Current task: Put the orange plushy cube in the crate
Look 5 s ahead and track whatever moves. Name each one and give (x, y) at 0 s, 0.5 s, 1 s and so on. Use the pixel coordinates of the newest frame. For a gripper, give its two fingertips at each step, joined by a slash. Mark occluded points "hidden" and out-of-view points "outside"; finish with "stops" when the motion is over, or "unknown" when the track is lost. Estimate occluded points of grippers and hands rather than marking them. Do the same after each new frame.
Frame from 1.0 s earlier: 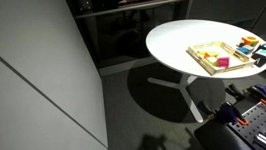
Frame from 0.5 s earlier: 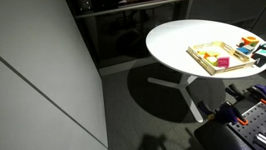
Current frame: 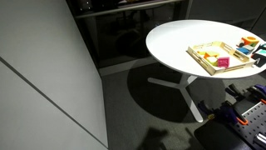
gripper: outside outside outside (261, 6)/(247, 7) (261, 14)/(246, 14) (260, 16)/(244, 16) (259, 16)/(244, 17) (253, 21)/(238, 22) (249, 24)/(234, 26) (250, 29)/(235, 31) (253, 34)/(238, 35)

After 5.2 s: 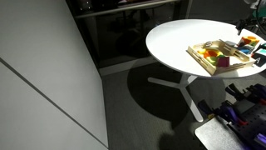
orange plush cube: (249, 43) (249, 43) (249, 43) (249, 43) (249, 43) (249, 43) (247, 40) (244, 34) (233, 31) (222, 34) (218, 41)
gripper: (255, 34)/(239, 36) (260, 35)/(243, 36) (262, 36)/(245, 38) (260, 37)/(244, 39) (259, 39)/(243, 41) (258, 39)/(243, 42) (253, 39)/(246, 40) (247, 30)/(247, 30) (236, 26)/(236, 26) (225, 30)/(224, 30) (228, 34)/(225, 35)

